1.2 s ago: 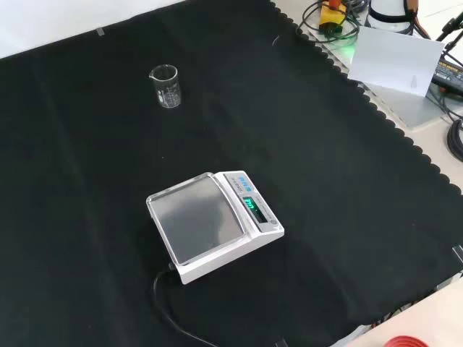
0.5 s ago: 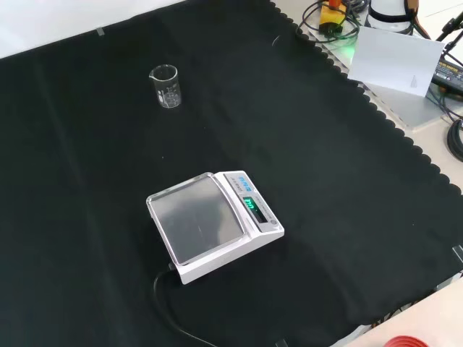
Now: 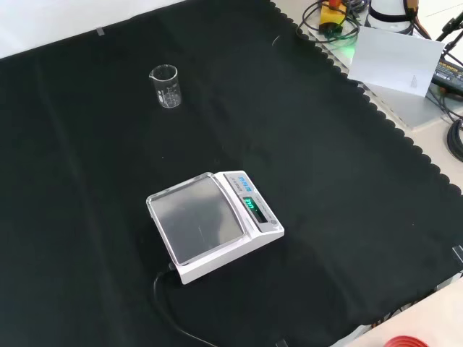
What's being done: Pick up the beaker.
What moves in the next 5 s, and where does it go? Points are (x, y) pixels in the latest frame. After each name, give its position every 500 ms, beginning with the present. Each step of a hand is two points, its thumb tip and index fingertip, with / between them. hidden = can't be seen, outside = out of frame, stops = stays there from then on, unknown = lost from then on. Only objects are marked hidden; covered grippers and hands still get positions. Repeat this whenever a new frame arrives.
white robot hand: outside outside outside (213, 22)/(156, 8) (199, 37)/(146, 22) (184, 51)/(137, 37) (171, 57)/(124, 46) (170, 61)/(124, 54) (176, 71)/(129, 66) (182, 80)/(135, 77) (184, 93)/(136, 85)

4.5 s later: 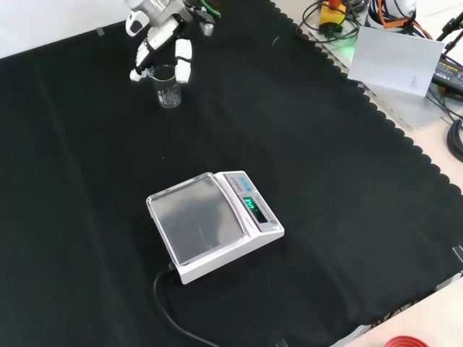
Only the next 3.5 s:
clear glass beaker: (166, 87) (169, 87) (171, 87) (175, 85) (177, 82) (172, 72) (164, 62) (156, 67)
white robot hand: (182, 80)/(135, 77) (184, 93)/(136, 85) (187, 105)/(138, 93) (188, 101)/(150, 88) (187, 96)/(160, 82) (182, 89)/(155, 72) (175, 80)/(145, 62) (171, 85)/(137, 67)

